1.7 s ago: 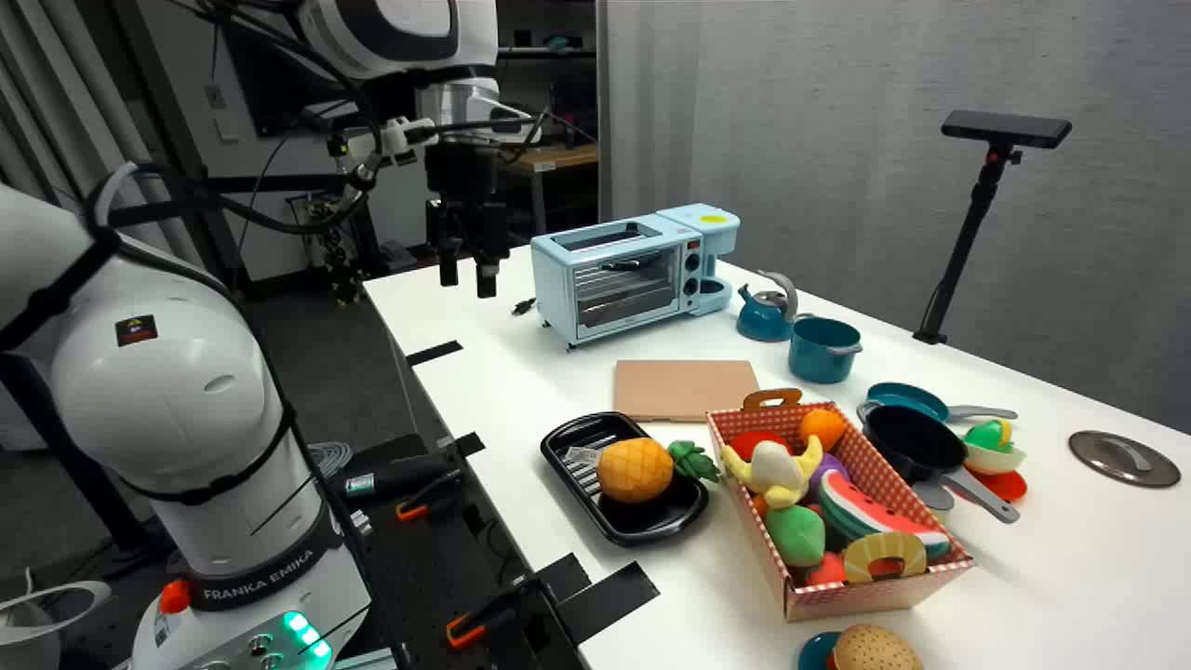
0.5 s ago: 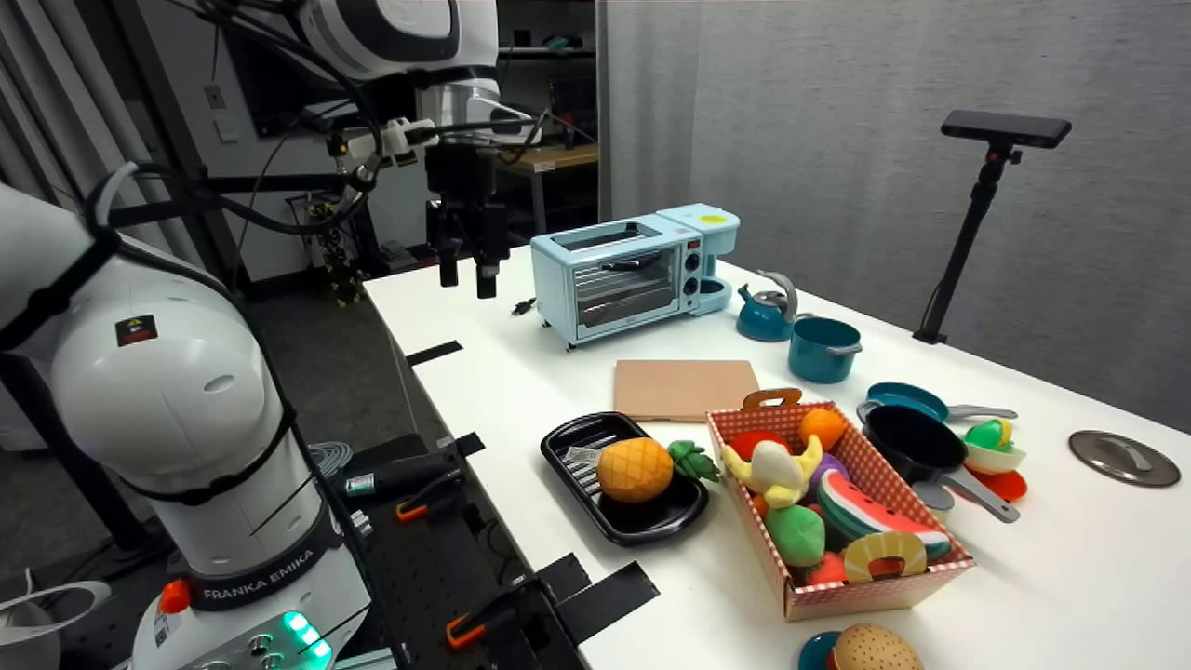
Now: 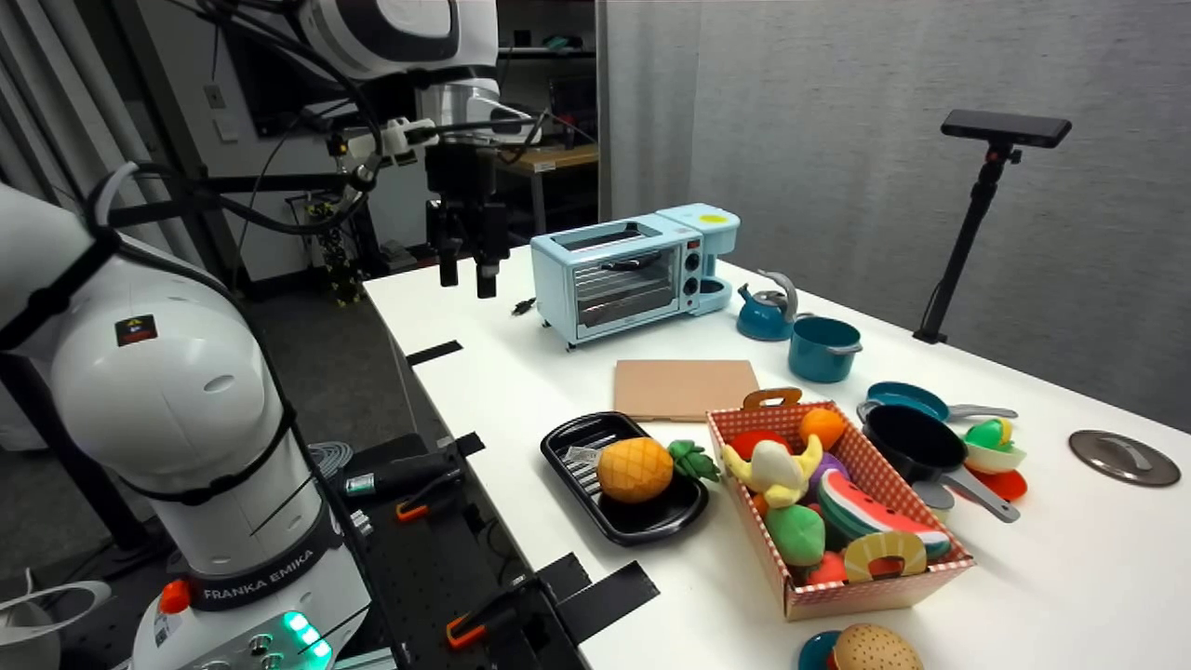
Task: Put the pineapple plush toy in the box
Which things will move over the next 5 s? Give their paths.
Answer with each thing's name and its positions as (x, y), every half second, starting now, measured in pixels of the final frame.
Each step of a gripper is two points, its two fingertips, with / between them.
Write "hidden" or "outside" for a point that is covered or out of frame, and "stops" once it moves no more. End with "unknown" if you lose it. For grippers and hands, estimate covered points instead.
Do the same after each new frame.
gripper: (488, 295)/(453, 285) (488, 295)/(453, 285) (488, 297)/(453, 287) (490, 310)/(454, 300) (500, 322)/(464, 311) (505, 350)/(469, 336) (528, 361)/(495, 342) (549, 382)/(519, 356) (558, 399)/(530, 369) (572, 404)/(548, 370) (595, 406)/(570, 369)

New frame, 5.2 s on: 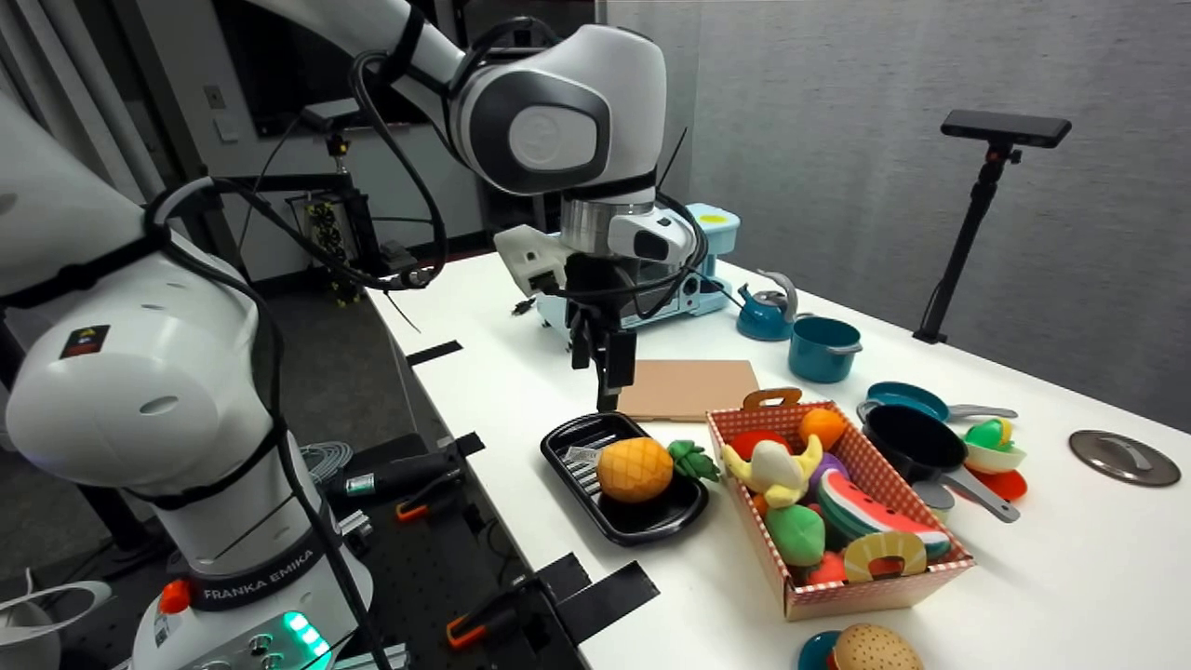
pineapple plush toy: (646, 467) (646, 467) (646, 467) (646, 467) (646, 467) (646, 467) (643, 465) (627, 451) (626, 444) (631, 450) (637, 444)
gripper: (607, 408)/(582, 370) (619, 408)/(594, 368) (621, 408)/(595, 368) (607, 426)/(582, 386) (596, 460)/(574, 418) (638, 482)/(611, 440) (644, 490)/(612, 453) (626, 480)/(592, 450) (632, 473)/(595, 446) (627, 479)/(602, 461) (625, 470)/(613, 461)

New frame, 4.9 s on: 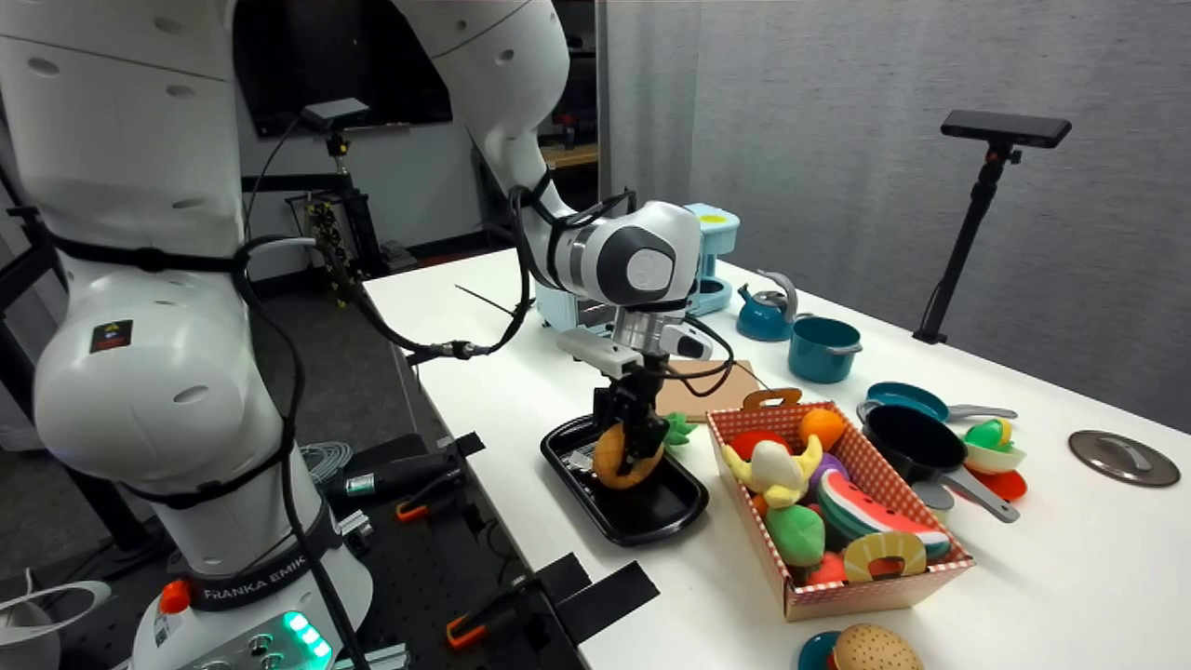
pineapple plush toy: (635, 452) (645, 423) (649, 387) (678, 363) (696, 366) (716, 369) (743, 364) (786, 345) (852, 325) (856, 351) (835, 393)
gripper: (624, 474)/(609, 463) (633, 447)/(623, 439) (630, 411)/(621, 403) (650, 388)/(642, 379) (672, 392)/(665, 381) (684, 398)/(679, 386) (711, 390)/(706, 379) (752, 375)/(747, 364) (825, 352)/(816, 340) (833, 356)/(810, 327) (768, 360)/(747, 329)

